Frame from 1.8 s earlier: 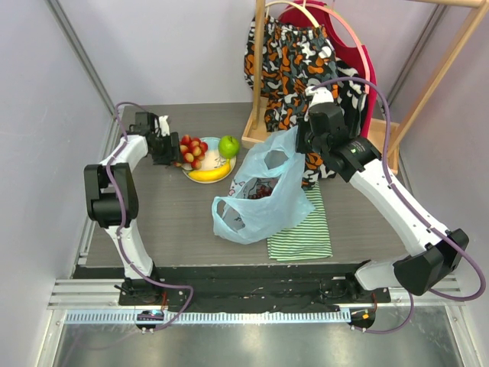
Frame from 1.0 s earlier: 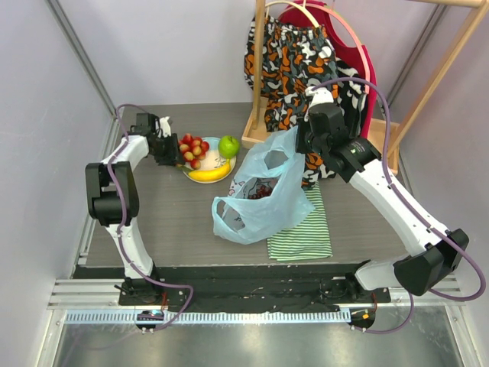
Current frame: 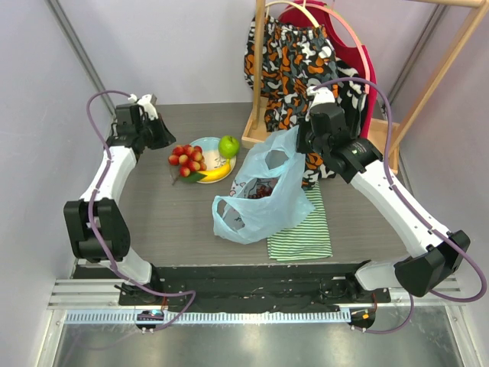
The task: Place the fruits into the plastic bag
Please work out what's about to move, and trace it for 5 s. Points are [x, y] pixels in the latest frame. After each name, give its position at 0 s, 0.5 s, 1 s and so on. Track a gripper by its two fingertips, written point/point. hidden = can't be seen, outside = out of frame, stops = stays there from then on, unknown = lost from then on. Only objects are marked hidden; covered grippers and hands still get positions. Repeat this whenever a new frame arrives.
red lychee bunch: [187, 162] [187, 162] [188, 161] [189, 161] [189, 159] [185, 154] [179, 147] [201, 144] [234, 160] [253, 179] [258, 179]
robot's left gripper: [174, 139]/[175, 139] [170, 156]/[184, 153] [174, 159]/[188, 155] [178, 162]/[191, 158] [182, 161]/[190, 158] [177, 149]/[185, 147] [172, 144]/[181, 142] [186, 125]/[194, 126] [228, 148]/[233, 156] [242, 162]/[246, 169] [249, 168]/[254, 173]

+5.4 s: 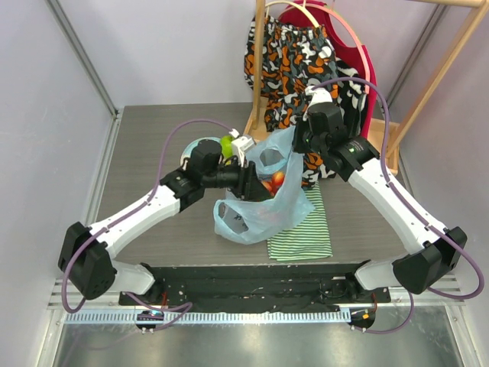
red lychee bunch: [266, 189] [262, 189] [262, 194] [261, 198] stops
robot's left gripper: [265, 188]/[270, 193] [264, 178]/[272, 181] [271, 189]/[282, 194] [256, 170]/[275, 183] [199, 142]/[224, 146] [213, 127]/[234, 123] [212, 142]/[230, 134] [216, 146]/[231, 136] [220, 149]/[232, 138] [221, 148]/[230, 138] [215, 146]/[225, 137]
robot's right gripper: [293, 139]/[293, 139] [294, 139]/[294, 139] [294, 139]/[295, 139] [295, 139]/[295, 139] [307, 137]/[308, 137] [317, 144]/[318, 144] [316, 144]/[316, 144] stops

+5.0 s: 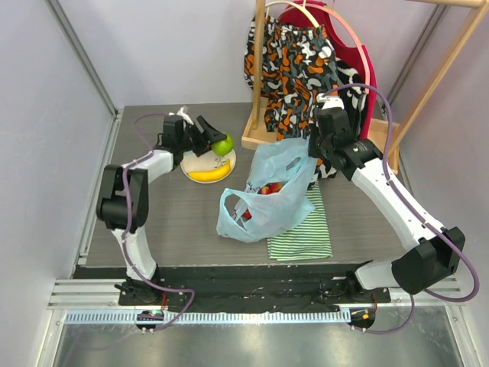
green apple: [222, 144] [224, 141] [248, 170] [265, 186] [266, 189] [268, 192] stops
robot's left gripper: [214, 145]/[225, 136] [215, 135]/[227, 133] [237, 162]/[248, 168] [262, 175]/[270, 187] [251, 176]/[264, 184] [262, 188]/[276, 197] [260, 186]/[277, 197] [260, 186]/[278, 199] [260, 175]/[278, 190] [231, 176]/[252, 192] [231, 200]/[243, 208]

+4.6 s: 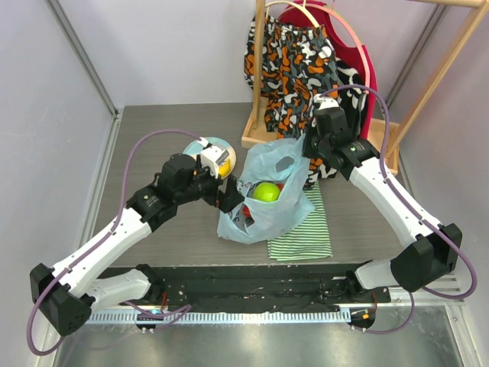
green apple: [266, 193] [266, 193] hidden hidden hidden [245, 180] [247, 177] [249, 174] [252, 174] stops
light blue plastic bag: [267, 193] [268, 192] [266, 173] [261, 172] [257, 180] [257, 185] [258, 183] stops
robot's left gripper: [224, 182]/[245, 198] [236, 205]/[240, 207] [245, 165]/[246, 165] [262, 141]/[263, 142] [274, 153]/[274, 153] [281, 159]/[281, 159] [259, 142]/[272, 159] [179, 124]/[201, 120] [188, 159]/[208, 162] [197, 167]/[213, 176] [201, 170]/[212, 176]
robot's right gripper: [303, 147]/[303, 147] [303, 147]/[303, 147] [305, 124]/[305, 124] [300, 117]/[302, 117] [286, 128]/[312, 128] [279, 155]/[299, 156] [295, 149]/[295, 149] [308, 144]/[308, 144] [312, 143]/[312, 143] stops

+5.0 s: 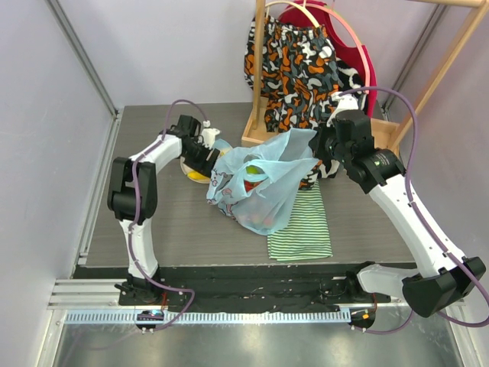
yellow banana: [209, 170] [209, 163] [205, 141] [239, 119] [297, 124] [300, 146] [287, 168] [291, 181] [293, 186] [281, 176] [273, 177]
robot's left gripper: [201, 170]/[212, 176] [205, 170]/[211, 173] [199, 142]/[207, 145] [241, 123]/[250, 128] [300, 133]/[307, 143] [299, 159]/[305, 168] [278, 182]/[283, 190] [278, 195]/[282, 205] [281, 198]/[285, 208] [270, 185]/[274, 193] [264, 182]/[269, 189]

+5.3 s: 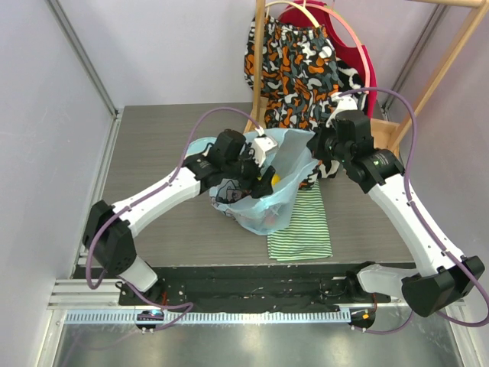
red lychee bunch: hidden hidden [258, 196] [258, 195] [258, 194] [258, 194] [258, 194] [257, 192] [245, 186] [207, 173] [170, 154]
green apple: hidden [247, 177] [243, 180] [241, 178] [244, 177] [245, 178] [244, 177] [244, 175] [234, 171] [193, 160] [150, 143]
yellow banana: [269, 177] [261, 172] [258, 170] [259, 167] [261, 161] [261, 162] [261, 161] [258, 159] [241, 156] [195, 147] [154, 131]
light blue plastic bag: [263, 180] [261, 182] [261, 183] [259, 180] [259, 177] [262, 177] [261, 177] [257, 174] [241, 165] [200, 150] [162, 142]
robot's left gripper: [262, 175]/[273, 192] [245, 158]/[261, 181] [231, 150]/[251, 169] [245, 146]/[245, 146] [242, 140]/[242, 140] [242, 140]/[242, 140] [241, 139]/[241, 139] [239, 138]/[239, 138] [185, 111]/[185, 111] [139, 109]/[139, 108] [96, 123]/[96, 123]
robot's right gripper: [310, 144]/[310, 144] [308, 143]/[308, 143] [307, 143]/[308, 143] [293, 141]/[315, 141] [280, 177]/[299, 176] [279, 192]/[298, 194] [289, 187]/[308, 189] [271, 205]/[274, 205] [268, 118]/[268, 118] [221, 130]/[221, 130] [185, 142]/[185, 142]

